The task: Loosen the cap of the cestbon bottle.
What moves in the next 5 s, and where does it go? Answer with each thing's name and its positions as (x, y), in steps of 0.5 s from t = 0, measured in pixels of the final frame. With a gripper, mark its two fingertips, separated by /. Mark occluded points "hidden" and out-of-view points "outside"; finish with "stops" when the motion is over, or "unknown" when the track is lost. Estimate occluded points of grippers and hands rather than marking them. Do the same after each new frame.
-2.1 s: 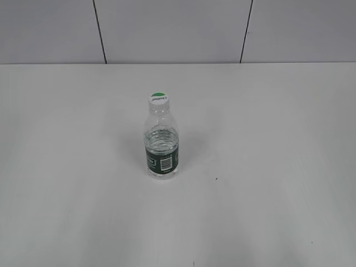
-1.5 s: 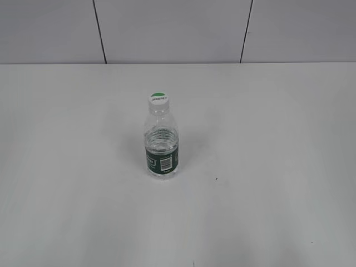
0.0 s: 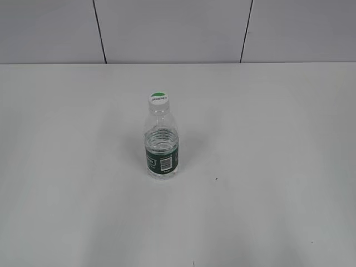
robot's left gripper: outside outside outside (14, 83)/(38, 87) (71, 105)/(86, 114) (100, 128)/(109, 147) (130, 133)/(135, 156) (153, 133)/(158, 156) (171, 138)/(176, 161) (172, 137)/(176, 153) (172, 137)/(176, 153)

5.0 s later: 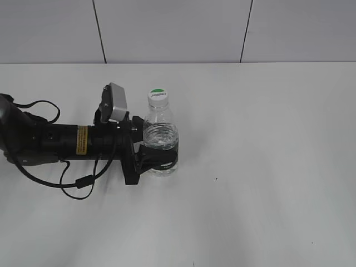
white and green bottle cap: (158, 97) (158, 97) (158, 97) (158, 97) (158, 97) (158, 97) (158, 97) (158, 97) (157, 97) (157, 97) (153, 91)
robot's right gripper: outside outside outside (304, 78)/(325, 76) (190, 67)/(209, 59) (147, 88)/(167, 77) (149, 101)/(167, 89) (149, 105)/(167, 93) (152, 104)/(163, 94) (163, 104)/(151, 90) (163, 97)/(148, 85)

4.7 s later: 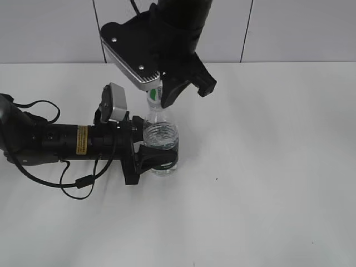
white and green bottle cap: (157, 97) (152, 88) (150, 67) (194, 83) (239, 100) (284, 116) (270, 133) (263, 145) (259, 149) stops
robot's left gripper: (172, 137)/(176, 153) (172, 137)/(176, 153) (172, 137)/(176, 153) (172, 137)/(176, 153) (172, 137)/(176, 153) (172, 137)/(176, 153) (172, 137)/(176, 153) (172, 137)/(176, 153) (172, 137)/(176, 153) (164, 131)/(172, 155) (119, 124)/(127, 147)
robot's right gripper: (164, 103)/(150, 91) (159, 91)/(144, 78) (153, 73)/(152, 57) (160, 65)/(175, 57) (205, 89)/(220, 82) (275, 122)/(290, 118) (261, 140)/(275, 137) (256, 152)/(269, 150) (247, 151)/(273, 145) (248, 152)/(274, 146) (254, 133)/(280, 126)

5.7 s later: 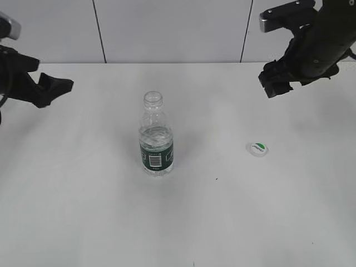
robot's left gripper: (37, 63)/(62, 77) outside outside outside outside outside outside stops
robot's right gripper: (274, 92)/(303, 80) (300, 78)/(331, 64) (314, 80)/(347, 66) (337, 68)/outside outside outside outside outside outside stops

